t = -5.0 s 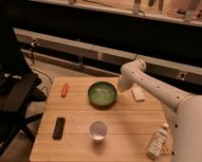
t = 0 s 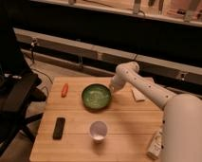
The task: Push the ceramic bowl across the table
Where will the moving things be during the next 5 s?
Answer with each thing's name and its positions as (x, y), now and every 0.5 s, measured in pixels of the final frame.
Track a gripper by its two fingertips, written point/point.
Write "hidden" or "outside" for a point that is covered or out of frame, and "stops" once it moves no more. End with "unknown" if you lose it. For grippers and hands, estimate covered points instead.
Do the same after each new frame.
green ceramic bowl: (97, 97) (95, 98) (94, 99) (93, 99) (92, 100) (91, 100) (89, 101) (88, 102) (87, 102) (86, 103) (85, 103)
robot's right gripper: (112, 92)/(111, 91) (110, 92)/(109, 91) (109, 92)/(108, 91) (107, 92)/(106, 91) (106, 92)/(105, 91) (104, 92)/(103, 91) (103, 92)/(102, 92) (102, 93)/(99, 92) (100, 93)/(98, 92) (98, 93)/(97, 93) (97, 94)/(96, 93)

